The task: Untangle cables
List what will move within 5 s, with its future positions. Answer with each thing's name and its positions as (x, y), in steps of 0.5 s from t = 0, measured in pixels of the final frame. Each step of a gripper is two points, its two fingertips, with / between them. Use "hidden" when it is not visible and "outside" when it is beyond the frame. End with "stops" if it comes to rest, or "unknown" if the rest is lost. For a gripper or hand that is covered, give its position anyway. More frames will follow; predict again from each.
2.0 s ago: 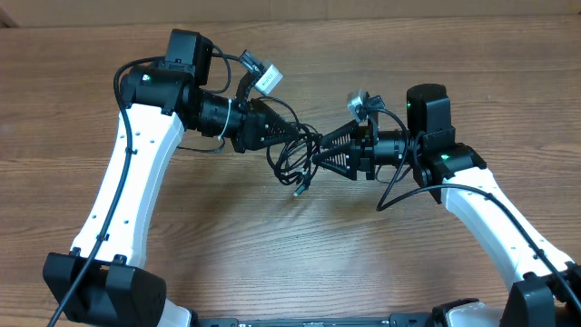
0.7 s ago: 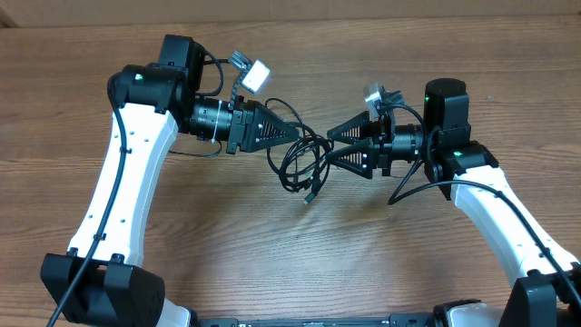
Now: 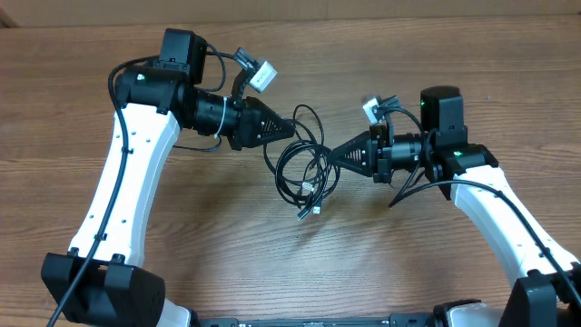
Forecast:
thick black cable: (302, 163) (298, 156) (293, 167) (267, 177) (277, 184) (280, 186) (279, 186) (277, 186) (285, 184) (279, 172) (253, 183)
thin black cable: (307, 173) (318, 159) (316, 169) (295, 172) (305, 182) (305, 182) (300, 174) (294, 167) (304, 169) (303, 188) (273, 184)
black USB cable: (308, 177) (321, 164) (324, 168) (318, 166) (319, 182) (316, 182) (310, 172) (303, 163) (310, 167) (315, 189) (277, 183)
robot's left gripper: (293, 130)/(293, 130) (258, 128)/(258, 128) (229, 132)/(230, 132) (243, 119)/(243, 119) (287, 132)/(287, 132) (313, 141)/(313, 141) (319, 140)/(319, 140) (312, 140)/(312, 140) (323, 138)/(323, 138) (280, 111)/(280, 111) (240, 102)/(242, 103)
robot's right gripper: (329, 157)/(329, 157) (379, 171)/(379, 171) (406, 185)/(406, 185) (398, 173)/(407, 176) (338, 159)/(350, 157) (328, 165)/(337, 163) (315, 176)/(316, 176) (307, 140)/(320, 148) (313, 143)/(325, 158) (356, 181)/(370, 194) (357, 169)/(374, 181)

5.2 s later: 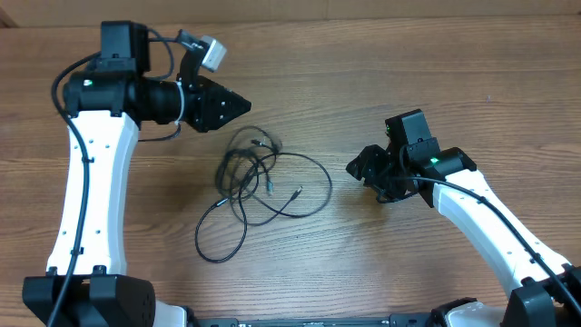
thick black cable: (241, 190) (239, 189) (239, 189) (239, 189) (239, 189) (240, 189) (245, 188) (256, 186) (269, 113) (290, 111) (303, 110)
thin black cable: (259, 180) (253, 178) (253, 178) (253, 178) (253, 178) (253, 178) (253, 178) (251, 178) (254, 128) (286, 150) (288, 151)
black USB cable: (257, 177) (250, 174) (250, 174) (250, 174) (250, 174) (250, 174) (250, 174) (250, 174) (252, 127) (289, 150) (293, 150)
robot's left gripper: (242, 101)/(249, 105) (208, 106)/(231, 108) (217, 119)/(241, 120) (244, 145)/(267, 149) (233, 161)/(257, 164) (232, 160)/(255, 164) (233, 169)/(250, 172) (244, 168)/(244, 168) (250, 88)/(250, 88) (250, 89)/(250, 89) (297, 92)/(297, 92)
robot's right gripper: (351, 169)/(368, 180) (349, 170)/(367, 181) (349, 171)/(367, 182) (349, 172)/(367, 182) (349, 172)/(367, 183) (349, 173)/(367, 184) (350, 174)/(367, 184) (350, 174)/(367, 184) (339, 163)/(357, 172) (306, 142)/(318, 142) (313, 149)/(329, 153)

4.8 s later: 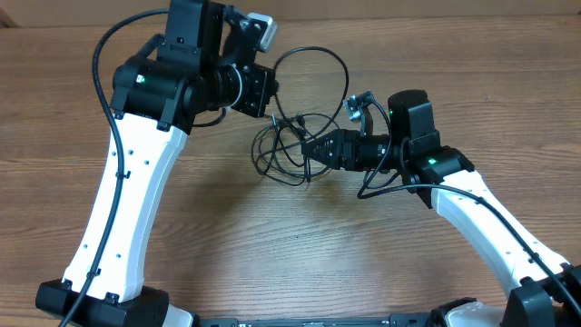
thick black cable: (300, 111) (306, 109) (268, 83) (255, 75) (206, 113) (163, 140) (147, 147) (132, 154) (125, 156) stops
robot's left gripper: (277, 87)/(277, 87) (289, 76)/(289, 76) outside outside (133, 44)/(133, 44) (34, 116)/(34, 116) outside (83, 85)/(127, 69) (126, 113)/(166, 103) (166, 128)/(205, 124) (222, 155)/(256, 163)
robot's right gripper: (306, 150)/(318, 151) (317, 147)/(335, 152) (330, 163)/(357, 173) (311, 157)/(336, 159) (318, 168)/(346, 172) (319, 168)/(347, 172) stops

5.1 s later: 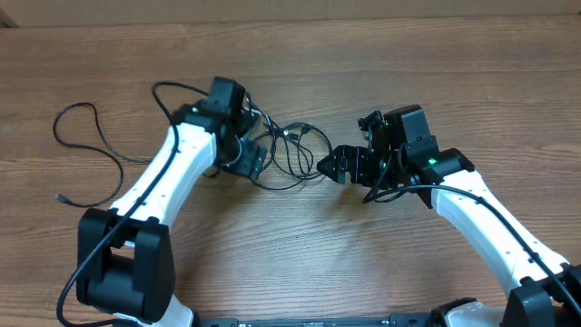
thick black cable: (125, 156) (125, 156) (125, 156) (125, 156) (125, 156) (125, 156) (125, 156) (126, 157) (128, 158) (142, 166) (153, 172)
robot's left gripper: (227, 159)/(259, 170) (254, 160)/(275, 175) (255, 162)/(276, 177) (260, 172)/(270, 179) (263, 180)/(266, 181) (262, 160)/(267, 163) (258, 162)/(273, 172) (265, 180)/(274, 186) (264, 186)/(264, 186) (277, 182)/(277, 182) (288, 181)/(288, 182)
robot's right gripper: (321, 167)/(351, 172) (321, 168)/(351, 172) (321, 168)/(351, 172) (322, 168)/(351, 173) (322, 170)/(352, 175) (323, 170)/(352, 175) (323, 170)/(353, 175) (323, 170)/(353, 175) (323, 170)/(353, 175) (317, 172)/(345, 174) (309, 182)/(333, 173)

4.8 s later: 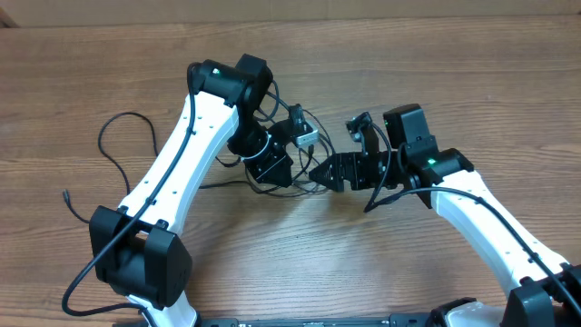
thick black cable: (154, 174) (128, 166) (76, 162) (62, 175) (71, 183) stops
thin black cable: (290, 159) (291, 158) (291, 157) (291, 157) (291, 157) (292, 157) (292, 157) (294, 147) (288, 134) (275, 125) (262, 115)
black USB cable: (300, 153) (300, 154) (299, 153) (299, 153) (299, 153) (299, 153) (299, 153) (298, 150) (288, 153) (272, 160) (257, 167)
robot's left gripper: (290, 184)/(290, 184) (238, 151)/(238, 151) (120, 160)/(120, 160) (56, 198)/(98, 166) (109, 158)/(148, 134) (218, 116)/(258, 114) (310, 125)/(344, 124) (333, 124)/(333, 124) outside outside (260, 33)/(260, 33)
robot's right gripper: (313, 176)/(337, 172) (316, 180)/(344, 172) (318, 180)/(347, 173) (318, 180)/(347, 173) (318, 180)/(347, 173) (354, 171)/(385, 177) (400, 180)/(435, 201) (399, 184)/(436, 206) (399, 182)/(435, 204) (388, 173)/(422, 194) (380, 171)/(410, 191)

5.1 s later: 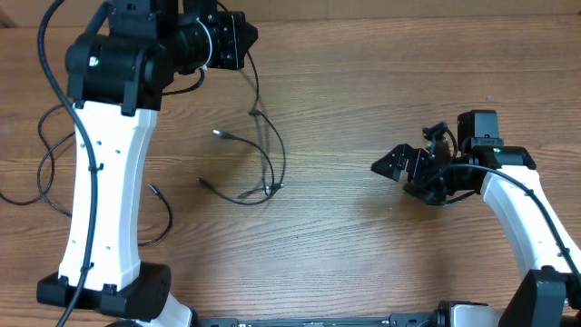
thin black cable: (260, 114) (275, 109) (288, 107) (291, 114) (273, 115) (168, 95) (131, 107) (120, 106) (115, 132) (111, 166) (110, 166)
black USB cable: (254, 169) (256, 168) (258, 168) (270, 171) (289, 174) (320, 174) (305, 180) (288, 200) (293, 203) (304, 202) (306, 202)
robot's left gripper: (254, 35)/(254, 35) (290, 25)/(290, 25) (314, 31)/(314, 31) (313, 33)/(314, 33) (236, 48)/(236, 48) (28, 67)/(28, 67) outside (25, 75)/(25, 74) (30, 5)/(30, 5) outside outside
robot's right gripper: (373, 169)/(401, 186) (318, 179)/(337, 175) (278, 181)/(303, 167) (282, 170)/(295, 169) (360, 190)/(360, 190) (402, 185)/(402, 185) (370, 188)/(370, 188) (316, 229)/(316, 229) (336, 230)/(336, 230) (366, 211)/(366, 211) (365, 210)/(365, 210)

